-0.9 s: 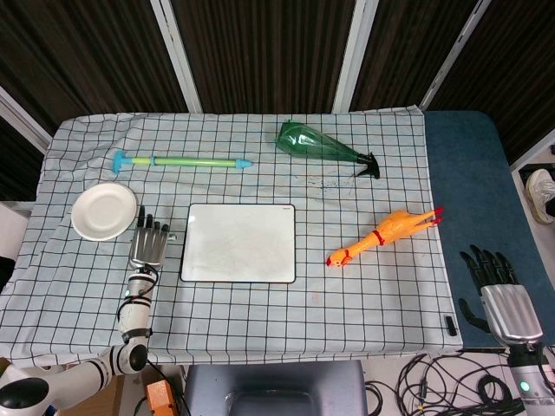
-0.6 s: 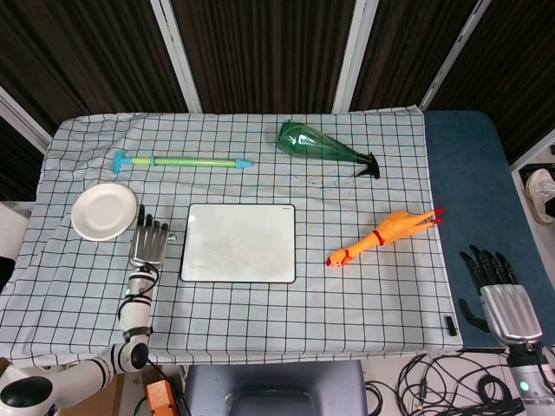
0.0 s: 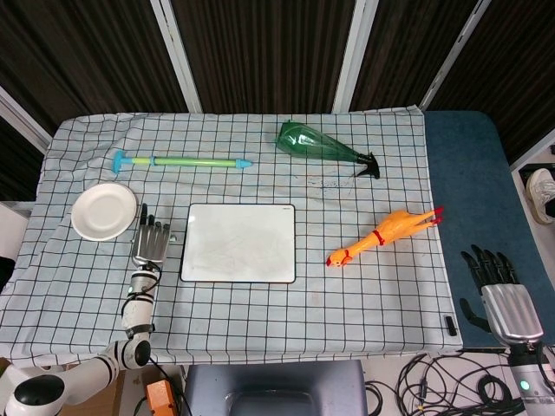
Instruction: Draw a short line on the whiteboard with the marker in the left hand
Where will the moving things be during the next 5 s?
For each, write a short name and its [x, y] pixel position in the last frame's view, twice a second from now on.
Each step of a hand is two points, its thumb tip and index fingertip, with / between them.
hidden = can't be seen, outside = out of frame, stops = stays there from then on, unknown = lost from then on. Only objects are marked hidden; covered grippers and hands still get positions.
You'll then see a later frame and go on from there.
teal marker: [157, 238] [158, 239] [166, 235] [221, 252] [246, 258] [242, 257] [237, 257] [231, 255] [224, 254] [218, 252] [187, 237]
left robot hand: [165, 241]/[166, 227] [166, 242]/[168, 229] [173, 237]/[176, 225] [227, 256]/[230, 243] [252, 263]/[255, 248] [248, 259]/[251, 244] [243, 258]/[245, 244] [236, 257]/[238, 242] [229, 256]/[231, 241] [224, 253]/[225, 237] [193, 240]/[193, 224]

